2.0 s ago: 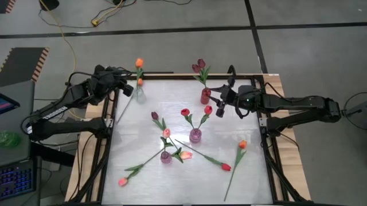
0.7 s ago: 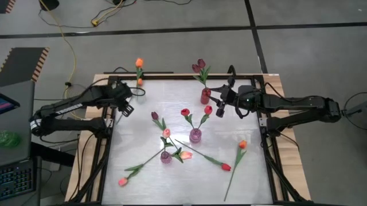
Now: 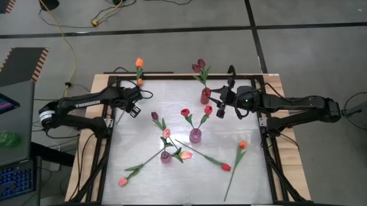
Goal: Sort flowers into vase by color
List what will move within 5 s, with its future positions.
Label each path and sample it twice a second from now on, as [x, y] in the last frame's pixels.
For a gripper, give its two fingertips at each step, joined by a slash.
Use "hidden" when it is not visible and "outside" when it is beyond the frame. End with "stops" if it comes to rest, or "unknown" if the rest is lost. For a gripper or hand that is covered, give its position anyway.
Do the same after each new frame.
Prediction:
orange tulip: [131, 98] [131, 98] [131, 98] [131, 98] [131, 98] [131, 98] [131, 99] [132, 99] [131, 95] [129, 88] [124, 78]
robot's left gripper: [125, 103]/[129, 106] [123, 105]/[127, 108] [123, 106]/[126, 109] [120, 110]/[123, 112] [119, 111]/[123, 113] [119, 110]/[123, 113] [121, 112]/[123, 113] [123, 113]/[123, 113] [125, 110]/[125, 110] [126, 106]/[126, 106] [123, 98]/[123, 98]

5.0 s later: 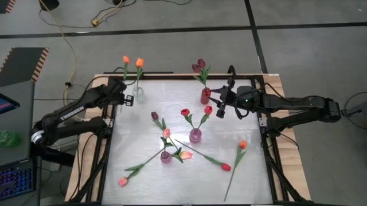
orange tulip: [124, 78] [120, 54] [124, 53] [124, 56] [124, 59] [126, 61] [127, 61] [128, 62] [131, 64] stops
robot's left gripper: [123, 98]/[123, 98] [129, 78]/[129, 78] [133, 74]/[133, 74] [133, 77]/[133, 77] [133, 78]/[133, 78] [133, 79]/[133, 79] [133, 77]/[133, 77] [134, 79]/[134, 79] [134, 81]/[134, 81] stops

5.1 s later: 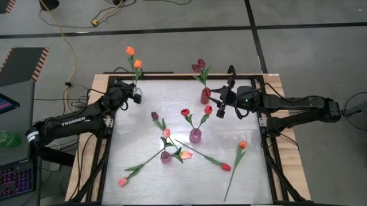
orange tulip: [132, 66] [133, 67] [133, 67] [133, 69] [134, 74] stops
robot's left gripper: [134, 84]/[134, 84] [133, 83]/[133, 83] [133, 83]/[133, 83] [132, 83]/[134, 84] [131, 82]/[135, 84] [129, 82]/[133, 84] [133, 91]/[137, 93] [145, 107]/[146, 110] [148, 119]/[150, 119] [153, 122]/[156, 122] [157, 125]/[160, 124]

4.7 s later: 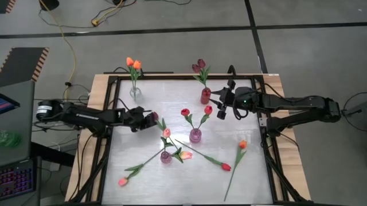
dark burgundy tulip: [163, 128] [164, 128] [164, 128] [164, 128] [168, 123] [173, 118] [177, 112] [183, 104] [189, 93] [192, 81] [193, 79]
robot's left gripper: [154, 125]/[157, 123] [157, 125]/[160, 123] [159, 122]/[162, 120] [160, 122]/[162, 120] [162, 120]/[162, 120] [171, 112]/[171, 112] [174, 103]/[174, 103] [182, 97]/[182, 97] [188, 86]/[188, 86] [188, 75]/[188, 75] [191, 70]/[191, 70]

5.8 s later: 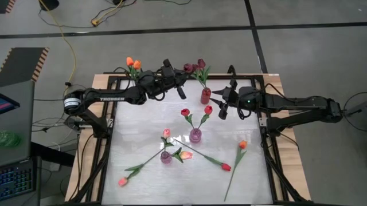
dark burgundy tulip: [196, 76] [197, 76] [199, 77] [200, 78] [201, 81] [201, 83] [200, 83] stops
robot's left gripper: [193, 70]/[193, 70] [196, 70]/[196, 70] [197, 70]/[197, 70] [198, 71]/[198, 71] [201, 74]/[201, 74] [198, 75]/[200, 79] [186, 74]/[189, 79] [193, 77]/[195, 83] [186, 76]/[189, 81] [166, 87]/[168, 92] [155, 117]/[157, 122]

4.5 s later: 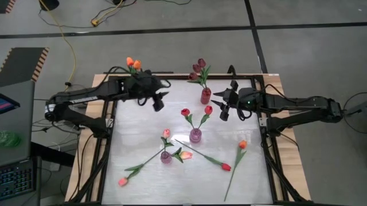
pink tulip: [139, 168] [139, 168] [139, 168] [139, 168] [139, 168] [139, 168] [139, 168] [140, 164] [142, 156] [144, 148] [146, 143]
robot's left gripper: [166, 87]/[168, 92] [155, 117]/[157, 122] [149, 139]/[150, 144] [143, 158]/[145, 163] [142, 162]/[144, 166] [142, 166]/[144, 170] [142, 165]/[144, 169] [142, 165]/[143, 166] [144, 163]/[144, 163] [146, 153]/[146, 153] [148, 136]/[148, 136]

